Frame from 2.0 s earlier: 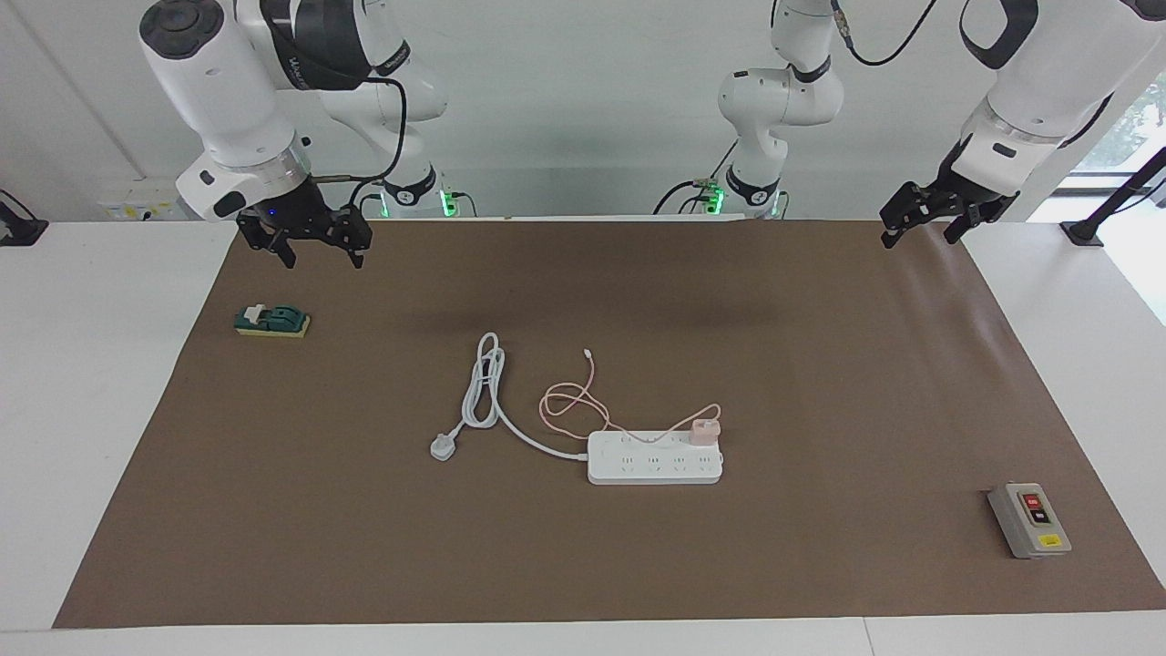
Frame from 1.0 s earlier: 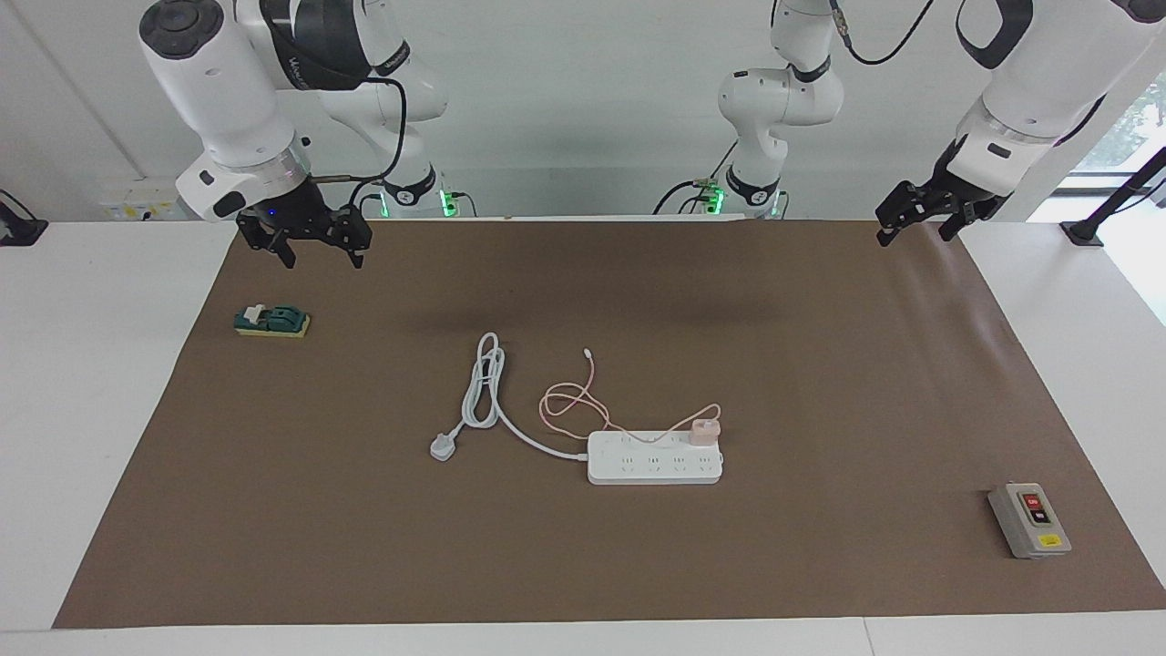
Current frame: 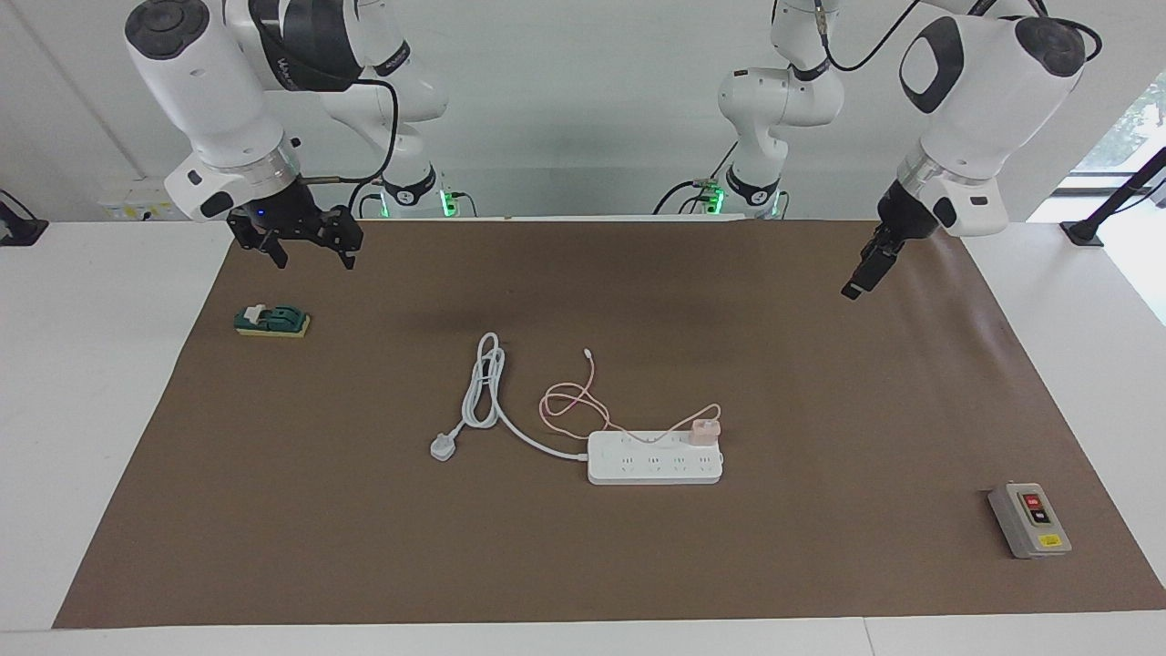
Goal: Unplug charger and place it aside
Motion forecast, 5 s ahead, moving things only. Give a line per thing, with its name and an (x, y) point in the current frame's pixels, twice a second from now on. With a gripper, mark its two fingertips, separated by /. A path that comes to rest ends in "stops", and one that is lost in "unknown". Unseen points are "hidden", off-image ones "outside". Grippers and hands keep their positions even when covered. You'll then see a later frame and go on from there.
robot's left gripper: (852, 293)/(869, 258) (818, 371)/(812, 326) (797, 432)/(780, 384) (753, 472)/(739, 423) (735, 470)/(724, 422) (723, 468)/(715, 420) stops
robot's right gripper: (286, 263)/(348, 264) (284, 260)/(339, 275) (329, 261)/(355, 298) (393, 273)/(399, 317) (436, 310)/(441, 359) (524, 359)/(527, 411) (579, 400)/(580, 451) (604, 414)/(606, 463) (603, 421)/(607, 469) (611, 419)/(619, 465) (617, 422)/(626, 468)

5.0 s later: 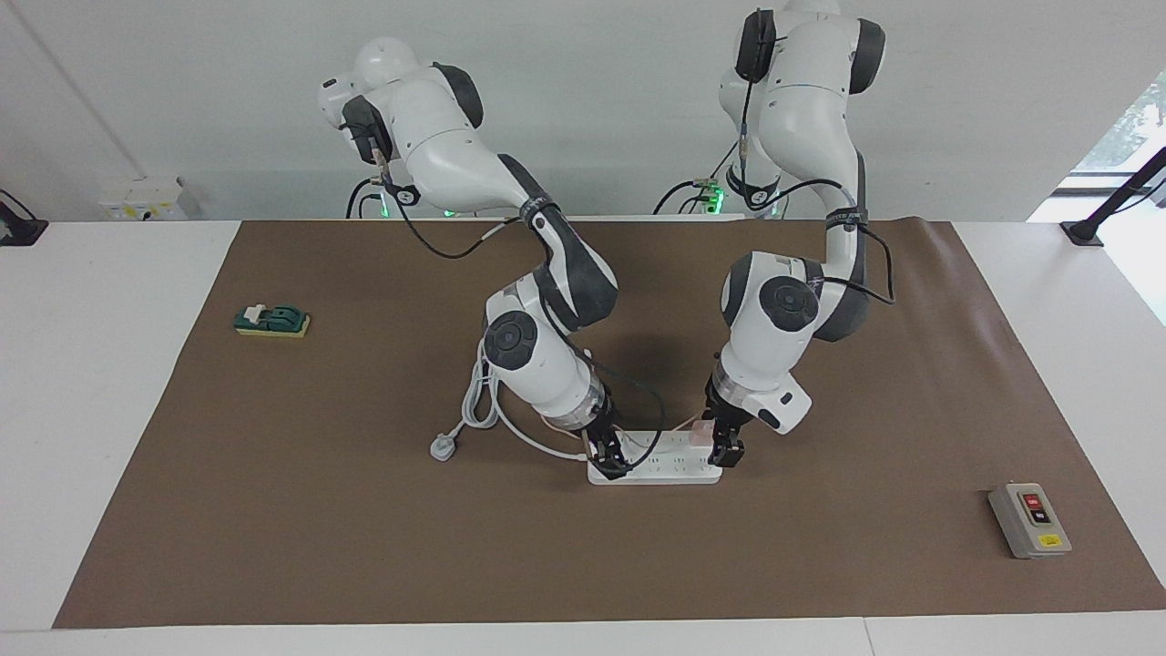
pink charger with cable: (705, 432) (705, 432) (705, 432) (705, 432) (705, 432) (705, 432) (705, 432) (705, 432) (705, 430) (707, 427) (722, 411)
robot's left gripper: (717, 462)/(710, 422) (714, 461)/(708, 421) (706, 459)/(701, 419) (704, 458)/(699, 419) (704, 458)/(699, 418) (704, 458)/(699, 418) (704, 452)/(699, 416) (703, 450)/(699, 418) (703, 444)/(700, 429) (703, 444)/(701, 428) (715, 422)/(713, 406)

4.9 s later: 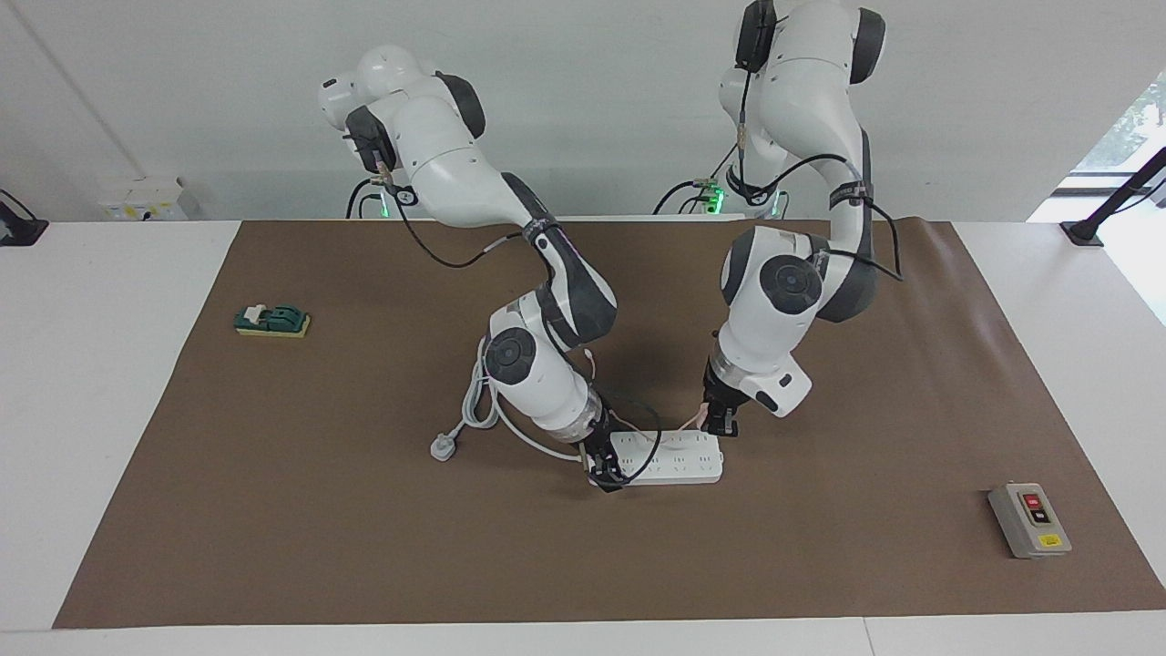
pink charger with cable: (712, 417) (768, 381) (874, 352) (935, 347) (896, 356) (865, 363) stops
robot's left gripper: (709, 432)/(707, 416) (776, 381)/(775, 365) (922, 354)/(922, 338) (938, 351)/(942, 338) (911, 363)/(919, 340) (910, 370)/(924, 333) (902, 350)/(929, 318) (895, 304)/(940, 286) (877, 264)/(928, 251) (881, 254)/(934, 245) (877, 252)/(932, 245)
robot's right gripper: (617, 437)/(624, 482) (617, 437)/(624, 482) (610, 428)/(618, 476) (564, 397)/(574, 449) (450, 350)/(475, 395) (344, 286)/(395, 307) (294, 251)/(355, 253) (270, 254)/(334, 257) stops

